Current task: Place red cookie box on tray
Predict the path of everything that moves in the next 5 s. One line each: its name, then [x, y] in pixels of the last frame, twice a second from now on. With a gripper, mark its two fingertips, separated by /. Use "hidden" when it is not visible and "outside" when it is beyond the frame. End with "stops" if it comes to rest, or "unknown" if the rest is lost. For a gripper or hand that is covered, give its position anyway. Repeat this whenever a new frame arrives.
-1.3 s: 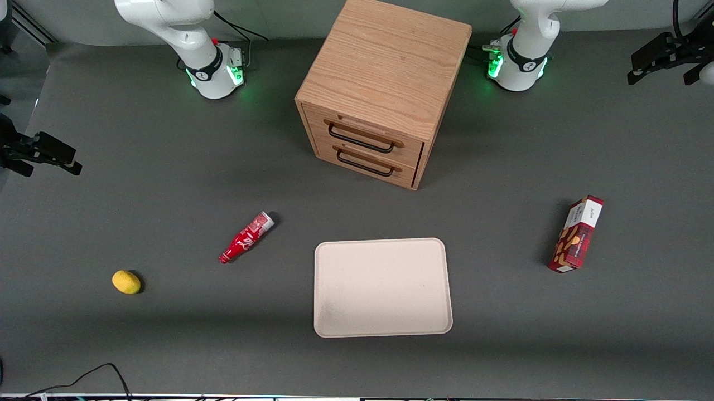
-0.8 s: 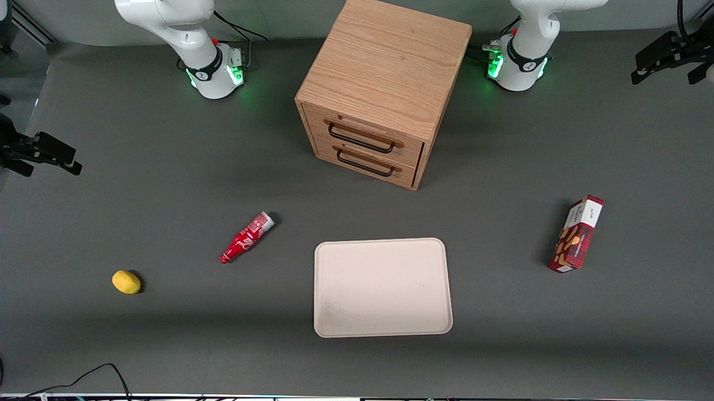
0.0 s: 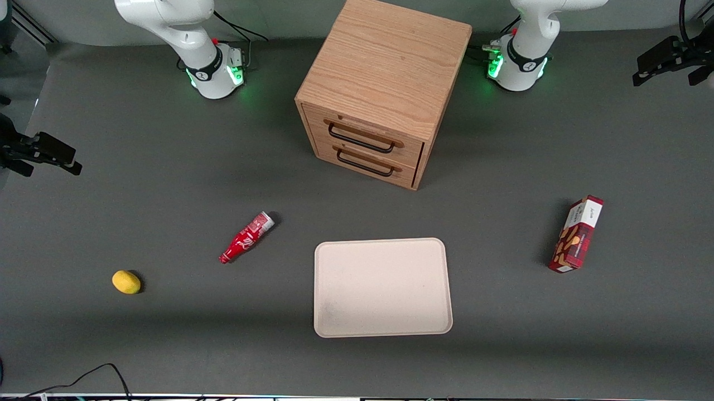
red cookie box: [576, 234] [576, 234] [576, 234] [576, 234] [576, 234] [575, 234] [586, 231] [612, 223] [617, 212] [542, 211] [473, 240]
gripper: [635, 82]/[687, 81] [679, 85]/outside [680, 153]/outside [595, 214]/[627, 232] [573, 223]/[602, 239] [567, 225]/[590, 238] [572, 231]/[581, 236] [600, 231]/[609, 236] [622, 208]/[633, 212] [532, 199]/[545, 200] [451, 246]/[461, 246]

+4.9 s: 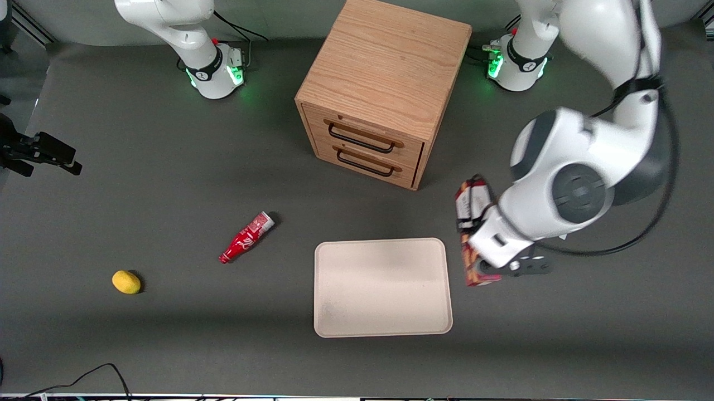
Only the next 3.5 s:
red cookie box: [479, 232] [457, 263] [441, 283] [436, 280] stops
gripper: [470, 232]/[481, 231] [438, 275]/[448, 274] [434, 282]/[443, 282] [428, 277]/[437, 277] [423, 277]/[451, 277] [452, 278]/[489, 276] [560, 220]/[607, 219] [619, 133]/[669, 131]

